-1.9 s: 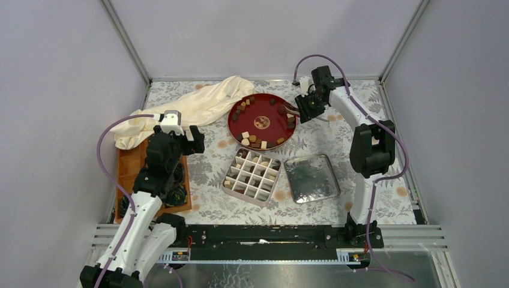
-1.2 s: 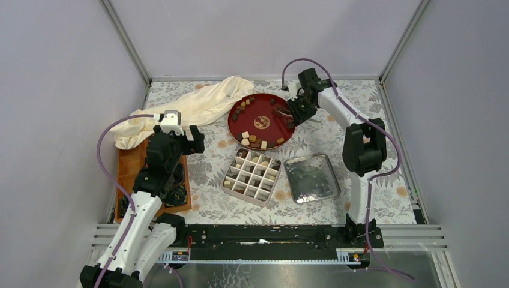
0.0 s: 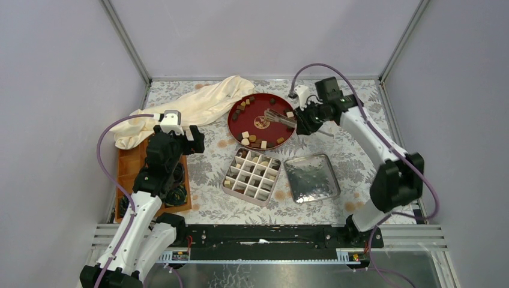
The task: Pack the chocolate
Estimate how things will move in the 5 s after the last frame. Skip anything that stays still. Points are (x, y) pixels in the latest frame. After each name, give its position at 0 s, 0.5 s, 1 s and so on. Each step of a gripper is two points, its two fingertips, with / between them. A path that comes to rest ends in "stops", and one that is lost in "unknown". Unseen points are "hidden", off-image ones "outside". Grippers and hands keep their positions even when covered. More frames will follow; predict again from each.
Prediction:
metal tongs: (299, 125) (293, 154) (290, 164) (288, 176) (286, 180) (287, 174) (287, 168) (290, 151) (292, 134) (289, 135) (286, 133)
dark brown chocolate piece: (268, 116) (254, 146) (251, 161) (250, 180) (250, 189) stops
robot's right gripper: (297, 132)/(300, 129) (294, 161)/(295, 156) (292, 170)/(292, 166) (291, 181)/(291, 176) (290, 185)/(289, 180) (291, 187)/(289, 179) (288, 184)/(287, 176) (291, 155)/(293, 148) (295, 142)/(299, 136) (285, 144)/(289, 137) (282, 141)/(285, 136)

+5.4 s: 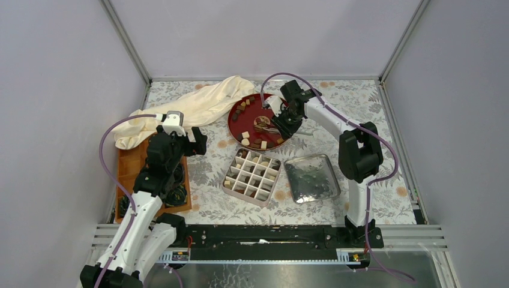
metal tongs: (284, 131) (289, 132) (293, 136) (293, 155) (294, 173) (296, 178) (296, 183) (297, 185) (297, 185) (300, 177) (306, 160)
round caramel-coloured chocolate: (258, 129) (259, 128) (259, 129) (257, 152) (255, 174) (258, 180) (259, 185) (261, 188) (262, 193) stops
robot's right gripper: (284, 139)/(288, 134) (288, 135)/(292, 131) (292, 143)/(295, 139) (292, 165)/(293, 159) (296, 180)/(295, 174) (299, 187)/(298, 180) (300, 190)/(299, 184) (301, 191)/(299, 184) (301, 192)/(299, 184) (299, 190)/(298, 181) (305, 168)/(307, 161)

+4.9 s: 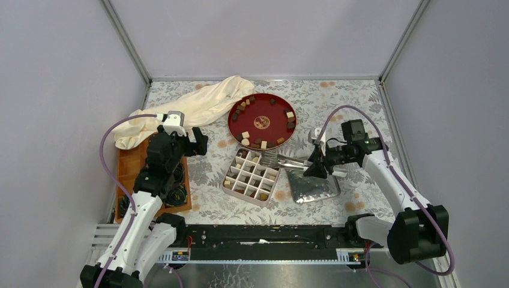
metal tongs: (303, 165) (323, 142) (343, 136) (350, 136) (355, 138) (355, 143) (355, 145) (355, 146) (355, 146) (352, 149) (350, 151)
robot's left gripper: (186, 135)/(208, 136) (191, 135)/(212, 137) (201, 137)/(220, 142) (207, 140)/(226, 145) (214, 143)/(232, 149) stops
robot's right gripper: (304, 174)/(304, 166) (320, 150)/(325, 145) (336, 143)/(344, 141) (343, 140)/(353, 139) (349, 142)/(358, 142) (349, 148)/(359, 149) (349, 150)/(359, 150) stops

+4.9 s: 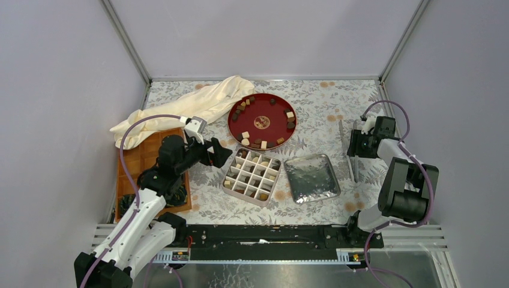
pink tin box with white dividers: (252, 177) (252, 177) (252, 177) (252, 177) (252, 177) (251, 177) (249, 177) (246, 175) (246, 171) (246, 166) (242, 155)
dark brown chocolate piece: (251, 193) (251, 193) (251, 193) (251, 193) (251, 193) (250, 193) (249, 194) (247, 194) (248, 190) (249, 186) (247, 176)
round caramel-coloured chocolate: (263, 197) (263, 197) (263, 197) (263, 197) (263, 197) (262, 197) (261, 197) (259, 197) (260, 193) (261, 189) (259, 178)
robot's left gripper: (215, 144)/(233, 151) (216, 144)/(233, 151) (215, 146)/(233, 152) (223, 153)/(233, 155) (230, 159)/(234, 160) (233, 163)/(233, 163) (230, 164)/(230, 164) (228, 163)/(228, 163) (228, 159)/(228, 159) (226, 155)/(226, 155) (218, 146)/(218, 146)
robot's right gripper: (348, 153)/(360, 154) (348, 153)/(360, 155) (343, 139)/(359, 137) (326, 132)/(336, 121) (324, 138)/(333, 128) stops

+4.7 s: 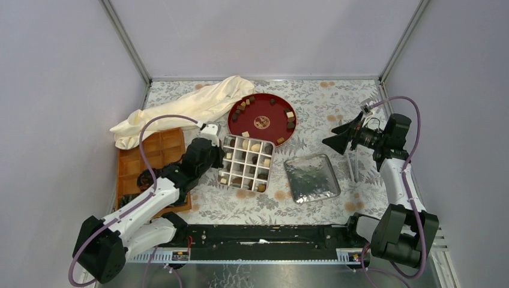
pink tin box with white dividers: (246, 164) (241, 153) (243, 155) (244, 157) (248, 162) (251, 177) (254, 180) (259, 180) stops
dark brown chocolate piece: (249, 185) (245, 174) (244, 177) (243, 180) (249, 184) (254, 198) (258, 200) (264, 197) stops
round caramel-coloured chocolate: (261, 188) (258, 175) (257, 180) (255, 184) (261, 187) (266, 201) (269, 202) (276, 198) stops
robot's left gripper: (224, 152)/(224, 152) (215, 143)/(215, 143) (217, 145)/(217, 145) (220, 144)/(220, 144) (224, 149)/(224, 149) (230, 166)/(230, 166) (233, 173)/(233, 173) (234, 169)/(249, 167) (228, 146)/(245, 153) (216, 142)/(236, 151) (214, 142)/(234, 150)
robot's right gripper: (323, 140)/(332, 130) (323, 140)/(332, 130) (323, 140)/(331, 130) (323, 140)/(331, 130) (323, 141)/(331, 131) (323, 142)/(331, 131) (323, 142)/(331, 132) (320, 161)/(325, 142) (315, 202)/(310, 184) (314, 202)/(312, 196) (313, 202)/(313, 200)

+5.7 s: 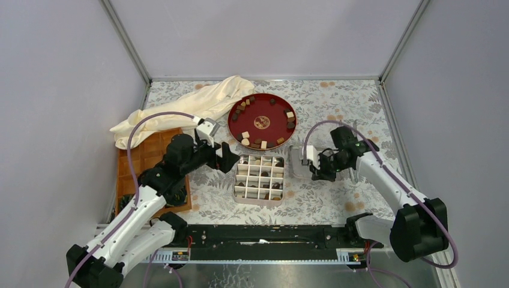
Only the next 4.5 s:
tin lid with rabbit picture and silver underside: (314, 163) (311, 163) (306, 164) (302, 162) (298, 161) (278, 154) (267, 156) (269, 162) stops
robot's left gripper: (223, 147)/(240, 156) (250, 158)/(257, 183) (279, 156)/(280, 176) (292, 166)/(292, 167) (287, 161)/(288, 162) (257, 154)/(258, 155) (249, 155)/(250, 155) stops
robot's right gripper: (312, 179)/(312, 179) (310, 172)/(310, 172) (307, 175)/(307, 175) (307, 175)/(307, 175) (311, 174)/(310, 150) (309, 170)/(310, 144) (305, 176)/(306, 155) (304, 170)/(306, 152) stops

